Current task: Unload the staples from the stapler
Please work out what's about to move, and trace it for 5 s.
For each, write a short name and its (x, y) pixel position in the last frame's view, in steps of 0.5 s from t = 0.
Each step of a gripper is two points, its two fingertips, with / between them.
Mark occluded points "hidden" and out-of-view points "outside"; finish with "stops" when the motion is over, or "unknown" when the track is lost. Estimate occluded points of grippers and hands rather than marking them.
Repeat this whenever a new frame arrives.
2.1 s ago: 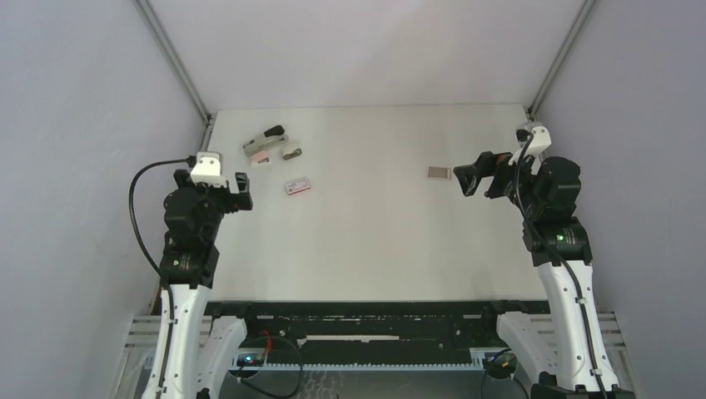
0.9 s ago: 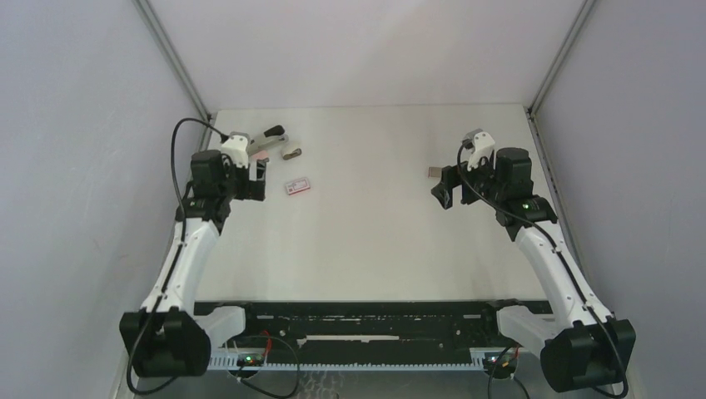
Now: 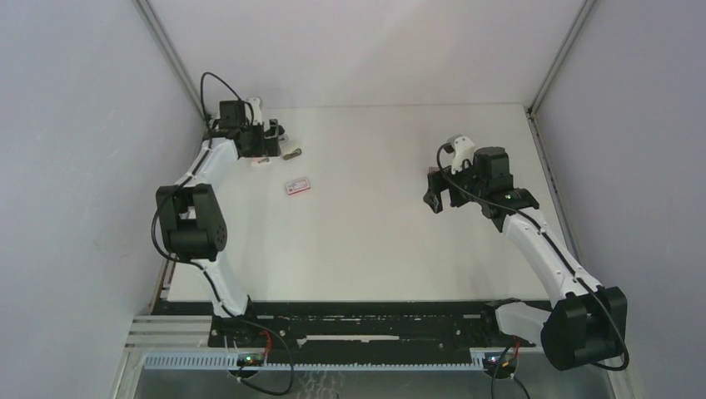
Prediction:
small pink stapler: (260, 159) (260, 159) (260, 159) (260, 159) (260, 159) (260, 160) (264, 162) (279, 164) (304, 161) (336, 167) (353, 176)
robot's left gripper: (252, 153)/(279, 152) (245, 152)/(272, 149) (246, 155)/(273, 151) (244, 161)/(269, 154) (248, 163)/(271, 156) (252, 162)/(269, 156) (256, 164)/(272, 158) (272, 166)/(289, 162) (297, 160)/(315, 158) (329, 166)/(345, 165) (346, 176)/(361, 174)
robot's right gripper: (424, 198)/(452, 185) (423, 200)/(450, 186) (423, 200)/(451, 185) (424, 200)/(452, 185) (425, 199)/(452, 185) (425, 199)/(453, 185) (425, 199)/(453, 185) (425, 200)/(453, 185) (421, 201)/(448, 186) (396, 183)/(416, 176) (381, 177)/(394, 180)

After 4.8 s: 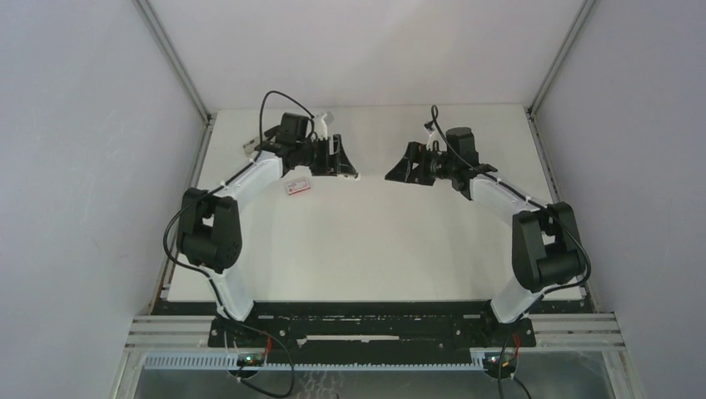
small pink stapler: (350, 174) (360, 180) (364, 182) (364, 183) (365, 184) (368, 184) (371, 188) stops
robot's left gripper: (340, 174)/(355, 172) (352, 179)/(367, 178) (355, 180)/(369, 179) (355, 180)/(370, 180) (352, 181)/(372, 181) (342, 181)/(365, 183) (351, 181)/(374, 187) (352, 183)/(374, 188) (352, 182)/(374, 187) (355, 183)/(377, 189) (354, 187)/(376, 193)
robot's right gripper: (386, 177)/(401, 179) (374, 181)/(381, 184) (371, 184)/(376, 187) (372, 186)/(372, 187) (373, 186)/(374, 186) (378, 189)/(378, 190) stops

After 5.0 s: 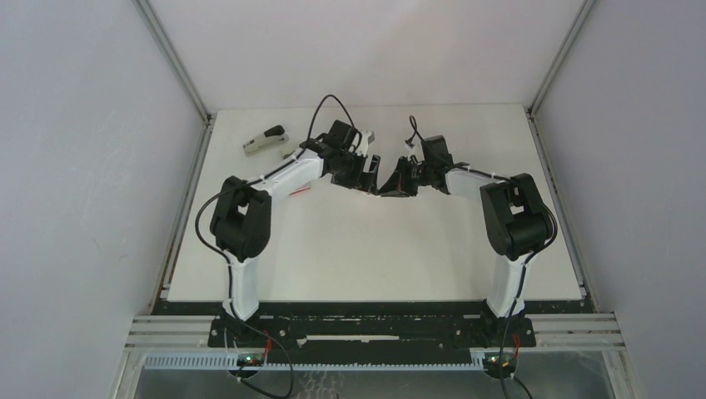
small pink stapler: (371, 192) (367, 191) (364, 188) (363, 187) (364, 187) (365, 200) (363, 199) (362, 200) (362, 202) (355, 197) (358, 204)
robot's left gripper: (354, 187)/(376, 193) (352, 185)/(372, 189) (341, 183)/(354, 184) (340, 179)/(360, 181) (335, 174)/(356, 177) (333, 176)/(351, 181) (327, 174)/(346, 181) (319, 171)/(338, 180) (314, 177)/(332, 189) stops

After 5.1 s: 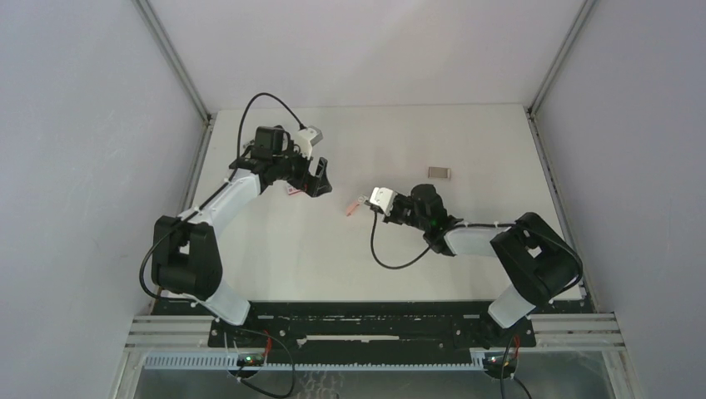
robot's left gripper: (311, 175)/(331, 188) (311, 175)/(331, 188) (311, 174)/(331, 187) (310, 173)/(330, 186) (314, 175)/(332, 189) (343, 180)/(350, 201) (351, 203)/(354, 218) (353, 207)/(354, 212) (351, 194)/(354, 199) (355, 212)/(360, 217) (355, 203)/(360, 209)
robot's right gripper: (378, 201)/(378, 200) (379, 211)/(380, 210) (381, 205)/(382, 205) (371, 204)/(371, 203) (369, 193)/(369, 192) (368, 204)/(369, 203) (368, 204)/(368, 204) (368, 204)/(368, 204) (386, 190)/(403, 163) (413, 164)/(444, 142) (408, 169)/(437, 145)

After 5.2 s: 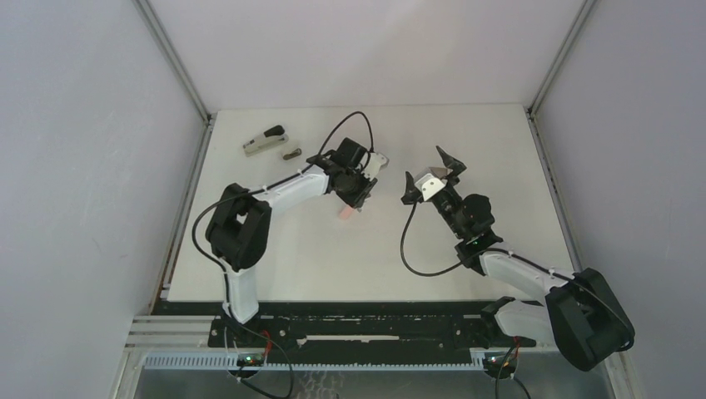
small pink stapler: (352, 206) (353, 203) (358, 219) (360, 228) (360, 231) (360, 233) (361, 234) (359, 236) (356, 207) (374, 177) (399, 148)
robot's left gripper: (356, 200)/(361, 205) (355, 198)/(360, 202) (364, 216)/(367, 218) (364, 226)/(366, 227) (364, 228)/(366, 229) (364, 229)/(366, 230) (364, 230)/(366, 231) (362, 222)/(366, 225) (317, 182)/(326, 185) (280, 189)/(293, 191) (275, 191)/(289, 195)
robot's right gripper: (406, 171)/(435, 147) (395, 199)/(410, 171) (385, 216)/(388, 200) (382, 220)/(383, 211) (380, 221)/(380, 214) (378, 226)/(378, 220) (377, 227)/(377, 224) (376, 227)/(376, 226) (376, 210)/(376, 209) (387, 177)/(387, 177) (411, 154)/(411, 154)

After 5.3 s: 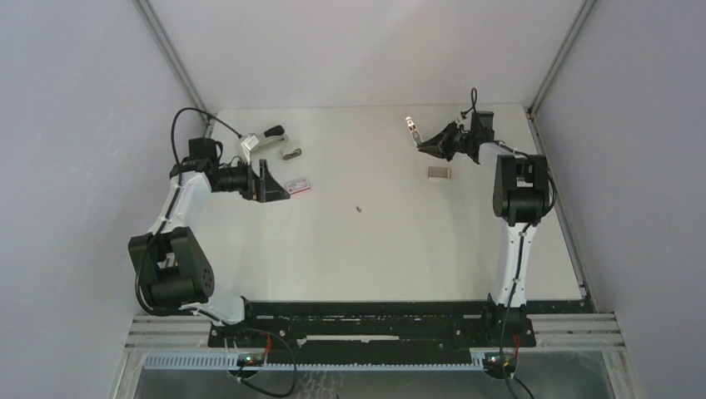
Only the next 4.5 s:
robot's left gripper: (275, 191)/(289, 195) (275, 192)/(289, 195) (275, 190)/(289, 194) (275, 190)/(289, 194) (269, 188)/(287, 190) (247, 142)/(270, 148) (264, 137)/(284, 151) (279, 137)/(295, 151) (288, 135)/(302, 144) (290, 142)/(302, 149)
robot's right gripper: (418, 148)/(419, 149) (418, 153)/(418, 154) (416, 152)/(418, 157) (417, 153)/(419, 160) (414, 146)/(417, 154) (405, 131)/(412, 137) (406, 140)/(423, 137) (416, 149)/(434, 143) stops

